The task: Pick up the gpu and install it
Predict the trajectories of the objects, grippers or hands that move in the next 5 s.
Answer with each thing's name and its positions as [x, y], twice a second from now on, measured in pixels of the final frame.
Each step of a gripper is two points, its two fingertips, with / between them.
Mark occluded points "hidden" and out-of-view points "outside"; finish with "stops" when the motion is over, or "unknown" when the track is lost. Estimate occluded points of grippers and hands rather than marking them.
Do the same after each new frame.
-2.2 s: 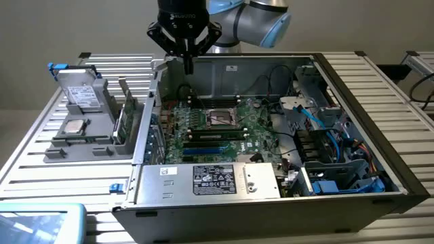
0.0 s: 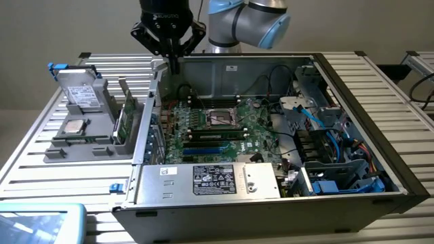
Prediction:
gripper: [176, 70]/[175, 70] [165, 71]/[164, 71] [154, 71]/[153, 71] [142, 71]/[141, 71] [132, 72]/[131, 72] [120, 73]/[119, 73] [110, 75]/[109, 75] [105, 77]/[104, 77] stops

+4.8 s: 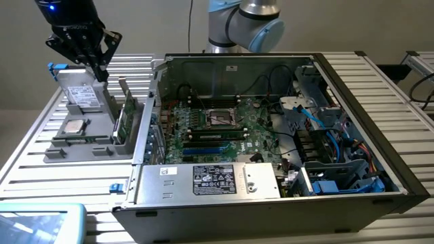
gripper: [103, 77]/[103, 77] [103, 77]/[103, 77] [104, 77]/[102, 77] [109, 77]/[97, 77] [110, 77]/[94, 78] [110, 78]/[93, 79] [106, 81]/[90, 82] [108, 85]/[91, 85] [109, 88]/[93, 89] [111, 90]/[95, 91] [113, 92]/[95, 93]

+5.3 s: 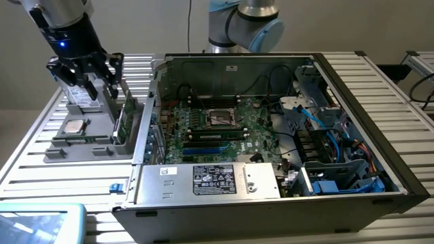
gripper: [114, 94]/[95, 95] [117, 97]/[97, 98] [121, 100]/[102, 101] [121, 102]/[103, 103] [122, 103]/[103, 104] [122, 105]/[104, 106] [123, 107]/[105, 109] [124, 109]/[106, 111] [125, 111]/[107, 112] [125, 112]/[108, 114] [127, 115]/[110, 116]

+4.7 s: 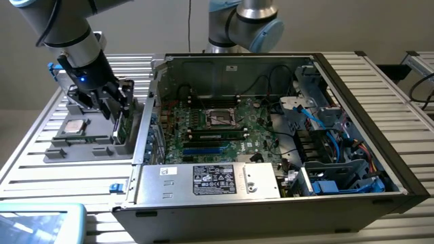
gripper: [126, 113]/[109, 115] [128, 115]/[111, 117] [128, 117]/[111, 118] [129, 117]/[112, 118] [130, 118]/[113, 119] [130, 119]/[114, 120] [130, 119]/[114, 120] [129, 120]/[116, 120] [126, 120]/[119, 121] [126, 120]/[119, 121] [124, 116]/[117, 117]

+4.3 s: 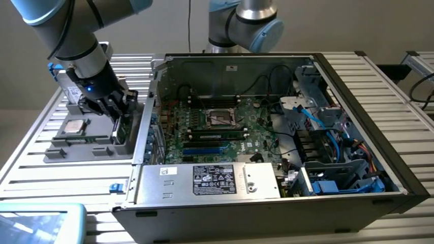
green graphics card: [123, 117] [121, 114] [119, 110] [117, 106] [113, 100] [110, 93] [107, 86] [106, 79] [108, 71] [111, 63] [116, 61]
gripper: [126, 120]/[119, 121] [126, 119]/[119, 119] [123, 113]/[115, 113] [120, 106]/[112, 106] [117, 99]/[109, 100] [114, 92]/[106, 92] [110, 85]/[102, 85] [108, 77]/[100, 77] [108, 68]/[99, 68] [114, 60]/[105, 61] [119, 56]/[109, 57]

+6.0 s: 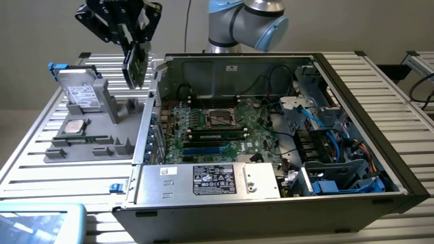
green graphics card: [136, 61] [145, 62] [154, 64] [163, 65] [172, 66] [182, 69] [192, 72] [201, 77] [208, 78] [216, 78] [225, 77]
gripper: [141, 57]/[131, 57] [151, 57]/[141, 57] [158, 58]/[149, 58] [167, 59]/[157, 59] [179, 61]/[169, 61] [188, 64]/[178, 64] [197, 68]/[188, 68] [205, 71]/[196, 71] [211, 73]/[202, 73] [219, 74]/[210, 74] [227, 74]/[218, 74]

